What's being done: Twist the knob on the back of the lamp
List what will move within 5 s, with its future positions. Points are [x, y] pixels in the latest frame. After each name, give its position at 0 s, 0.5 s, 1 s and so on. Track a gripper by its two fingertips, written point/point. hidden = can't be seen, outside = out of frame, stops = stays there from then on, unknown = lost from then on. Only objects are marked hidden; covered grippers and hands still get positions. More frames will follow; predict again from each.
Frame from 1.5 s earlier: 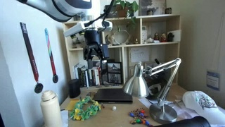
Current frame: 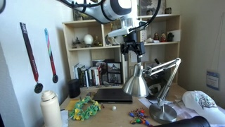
gripper: [139, 62]/[127, 61] [145, 62]/[132, 61] [145, 64]/[134, 63] [141, 64]/[137, 64] [141, 64]/[139, 63] [140, 64]/[138, 63] stops

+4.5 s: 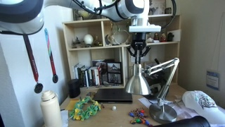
gripper: [139, 64]/[137, 64] [139, 64]/[136, 64] [138, 64]/[136, 64] [138, 64]/[136, 64] [138, 64]/[137, 64] [140, 64]/[136, 64] [144, 61]/[134, 62] [147, 56]/[132, 58] [143, 53]/[127, 54] [128, 53]/[115, 53] [119, 55]/[110, 53]

